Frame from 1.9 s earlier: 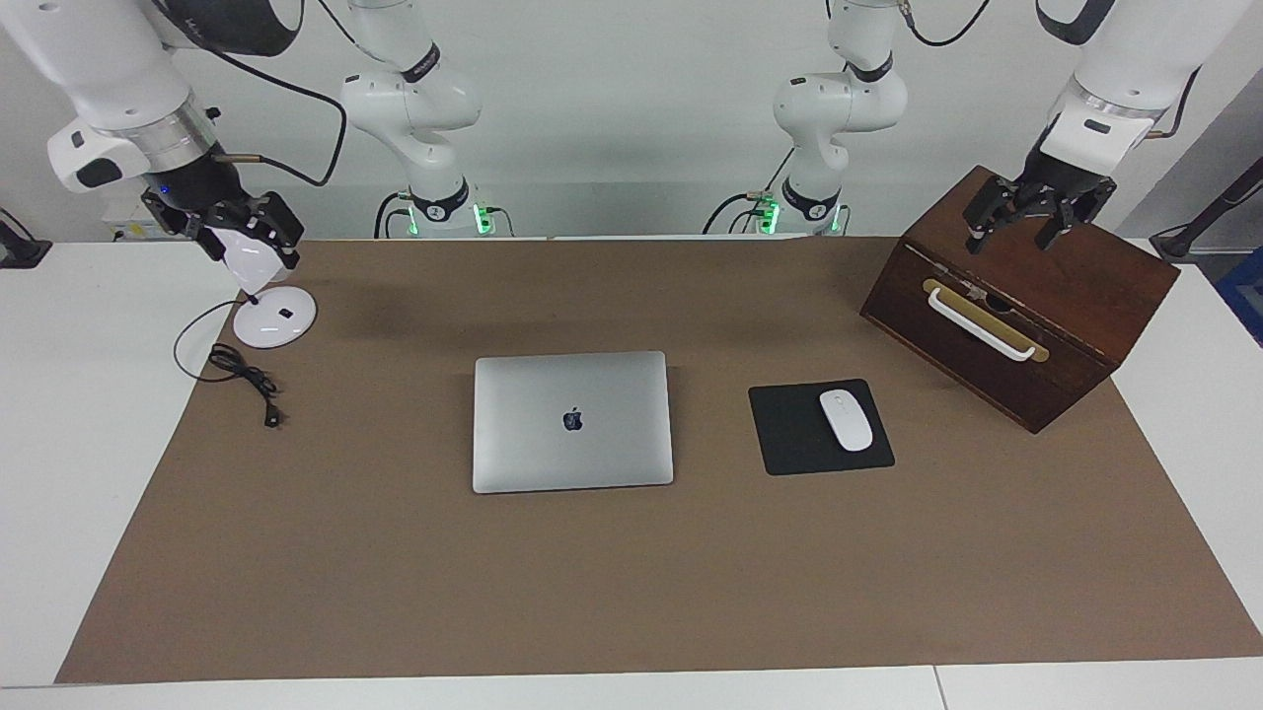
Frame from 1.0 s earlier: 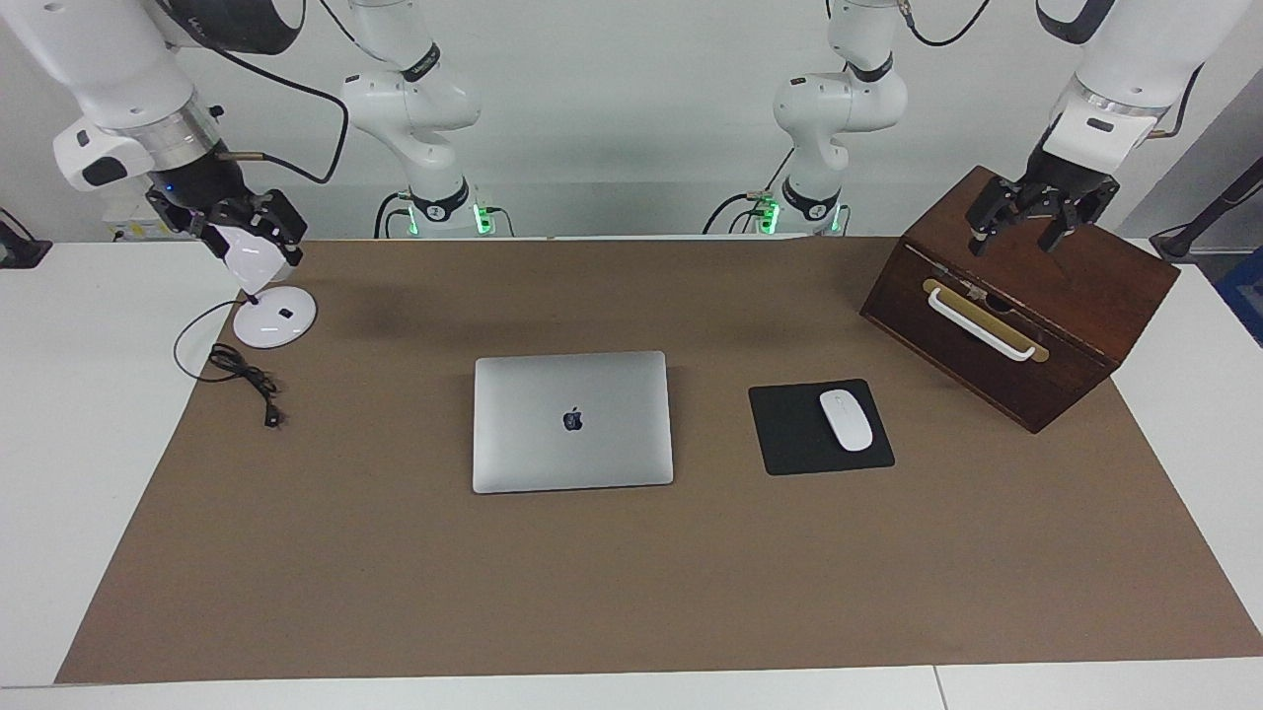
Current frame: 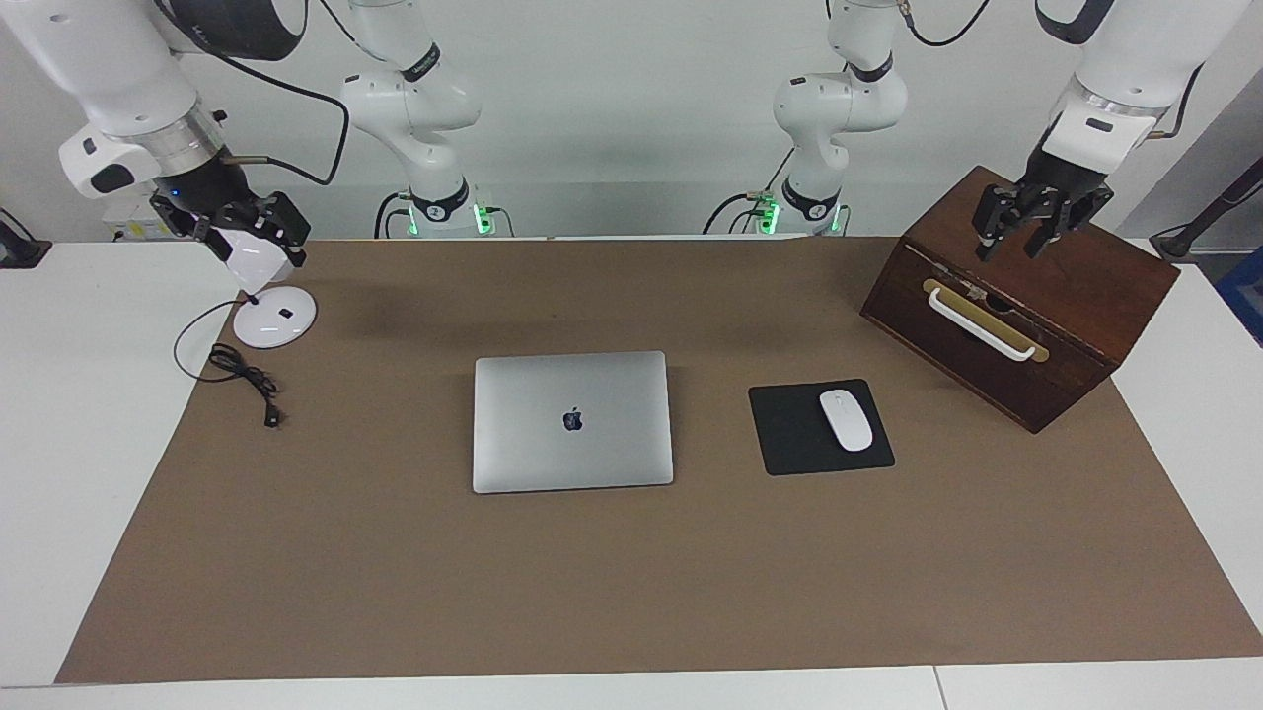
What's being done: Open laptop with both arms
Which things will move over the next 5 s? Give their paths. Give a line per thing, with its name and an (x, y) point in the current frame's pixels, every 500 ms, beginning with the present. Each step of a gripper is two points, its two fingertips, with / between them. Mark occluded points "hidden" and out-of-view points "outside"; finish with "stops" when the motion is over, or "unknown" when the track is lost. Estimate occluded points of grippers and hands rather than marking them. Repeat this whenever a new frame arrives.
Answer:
robot's left gripper: (984, 253)/(1034, 249) (1005, 258)/(1006, 258) (982, 288)/(982, 288) (904, 321)/(904, 321) (832, 347)/(833, 347) (753, 358)/(753, 358) (707, 359)/(707, 359) (672, 354)/(672, 354) (657, 359)/(658, 359) (656, 365)/(657, 365) (652, 372)/(652, 372)
robot's right gripper: (228, 255)/(296, 261) (228, 258)/(297, 261) (252, 295)/(313, 290) (285, 332)/(336, 322) (375, 370)/(418, 358) (454, 373)/(488, 361) (512, 363)/(528, 355) (528, 365)/(536, 360) (549, 363)/(560, 365) (569, 352)/(581, 354) (566, 350)/(579, 354)

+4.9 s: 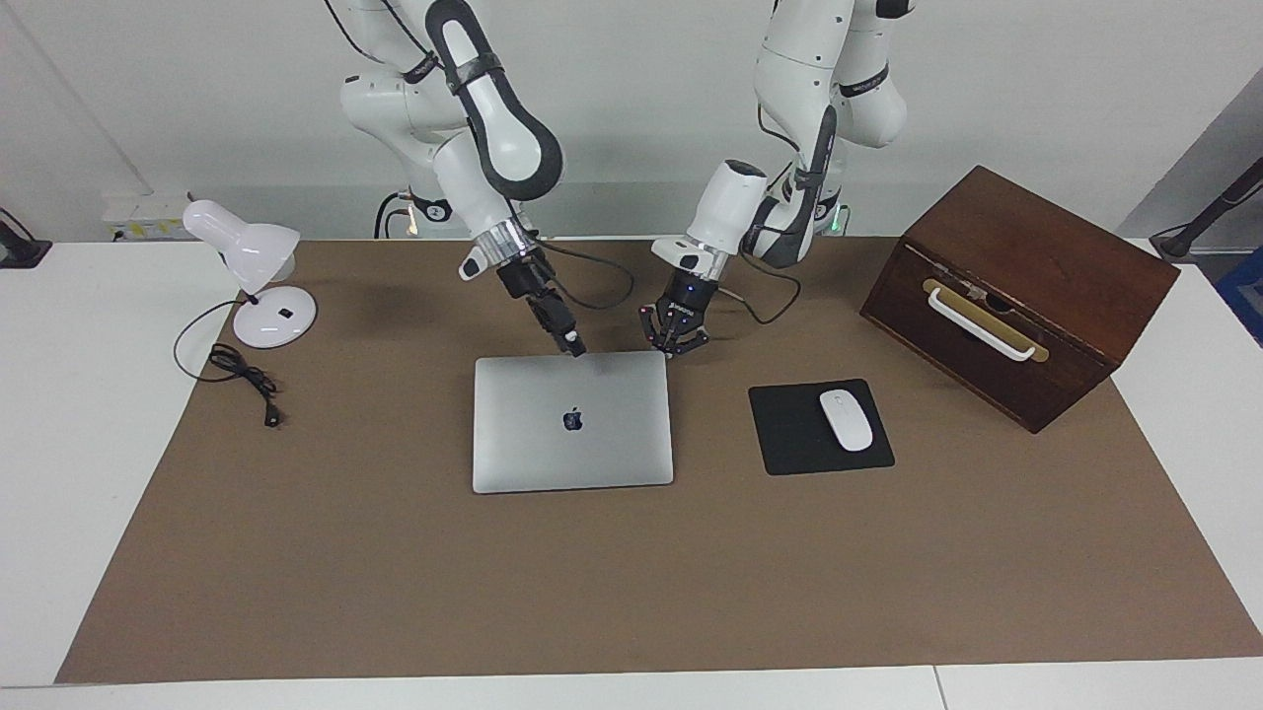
robot's right gripper: (566, 349)/(579, 354) (566, 353)/(579, 360) (571, 351)/(584, 359) (587, 342)/(601, 349) (585, 343)/(599, 349) (580, 347)/(594, 355) (574, 355)/(587, 363) (560, 370)/(573, 377) (559, 381)/(574, 383) (542, 413)/(554, 412) (514, 435)/(530, 431)

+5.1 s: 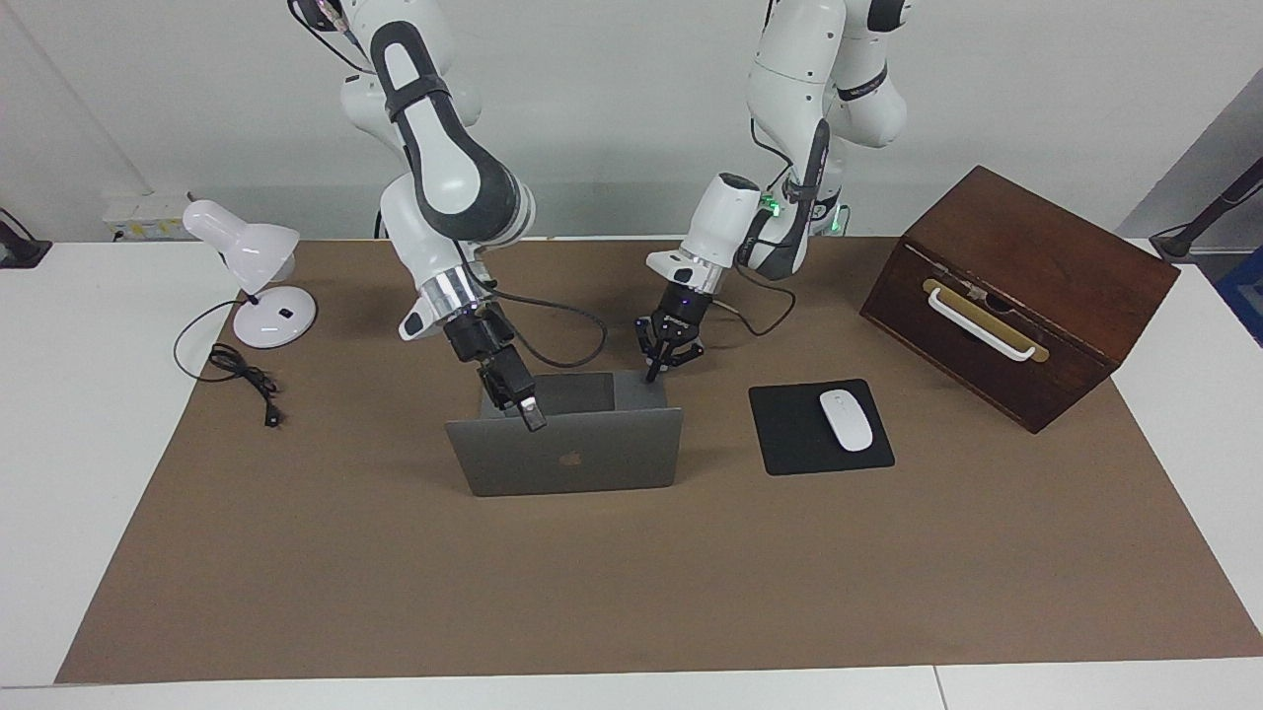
robot's left gripper: (649, 381)/(649, 381) (649, 381)/(649, 381) (651, 383)/(652, 383) (651, 383)/(652, 383) (651, 383)/(652, 383) (653, 386)/(653, 386) (667, 375)/(667, 375) (687, 354)/(688, 354) (747, 325)/(748, 325) (843, 283)/(843, 284) (926, 272)/(939, 274)
robot's right gripper: (510, 437)/(526, 433) (505, 448)/(524, 446) (486, 460)/(509, 458) (482, 463)/(506, 460) (527, 446)/(553, 433) (528, 429)/(560, 408) (492, 439)/(541, 409) (368, 452)/(438, 417) (271, 376)/(354, 343) (259, 296)/(337, 275) (283, 244)/(347, 250)

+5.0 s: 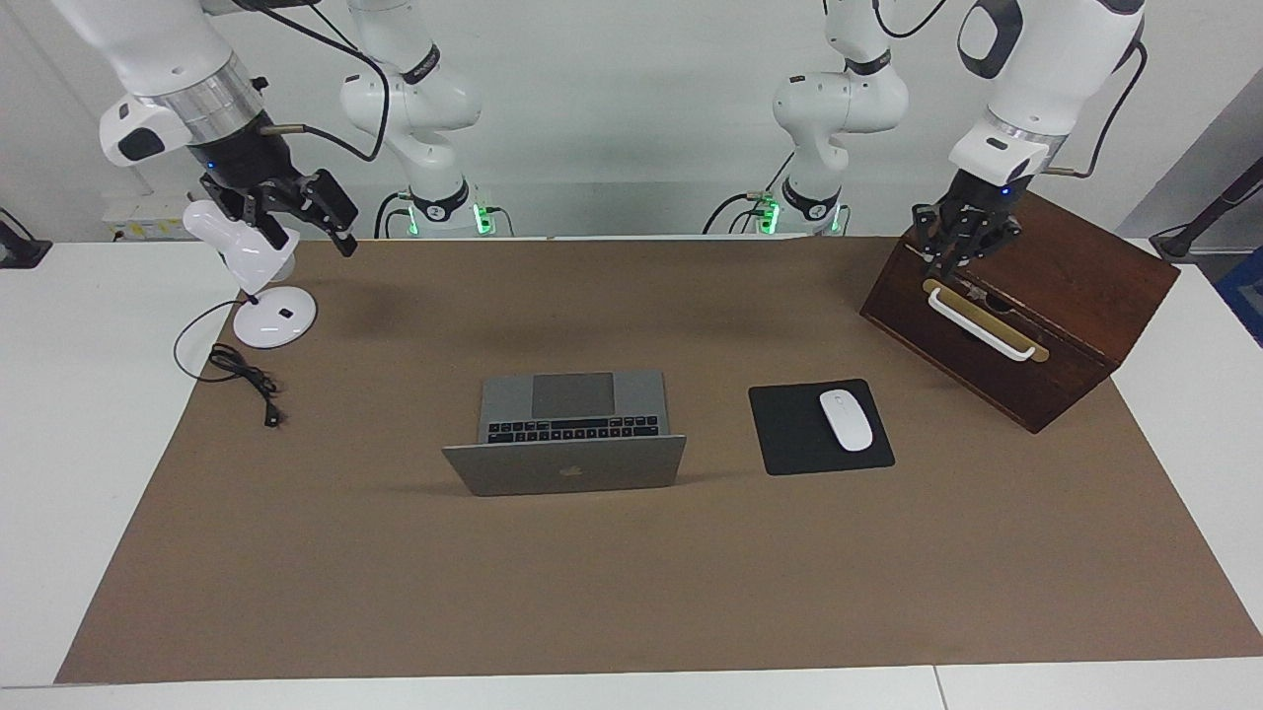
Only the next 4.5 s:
robot's left gripper: (928, 272)/(942, 274) (944, 262)/(1005, 265) (958, 247)/(1020, 249) (985, 239)/(1051, 240) (978, 254)/(1042, 255) stops
robot's right gripper: (283, 244)/(347, 250) (267, 245)/(334, 254) (245, 256)/(313, 262) stops

